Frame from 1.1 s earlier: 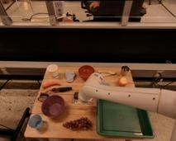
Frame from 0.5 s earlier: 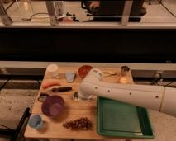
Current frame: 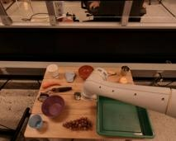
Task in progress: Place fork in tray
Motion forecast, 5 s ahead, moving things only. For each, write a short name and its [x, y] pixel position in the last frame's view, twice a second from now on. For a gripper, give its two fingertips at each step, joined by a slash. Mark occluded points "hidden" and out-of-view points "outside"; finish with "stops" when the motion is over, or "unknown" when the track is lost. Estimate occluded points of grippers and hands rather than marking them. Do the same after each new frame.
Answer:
silver fork: [85, 98] [89, 97] [94, 97] [101, 97] [107, 99] [111, 101] [114, 103] [116, 105] [117, 106] [118, 107] [114, 112]
robot's right gripper: [81, 100]/[82, 92] [87, 95]/[88, 93] [91, 94]/[92, 92] [98, 94]/[99, 92] [104, 95]/[104, 94] [109, 98]/[109, 97] [111, 100]/[111, 99] [113, 104]/[115, 98] [114, 106]/[117, 99] [115, 109]/[118, 98] [116, 109]/[119, 100]

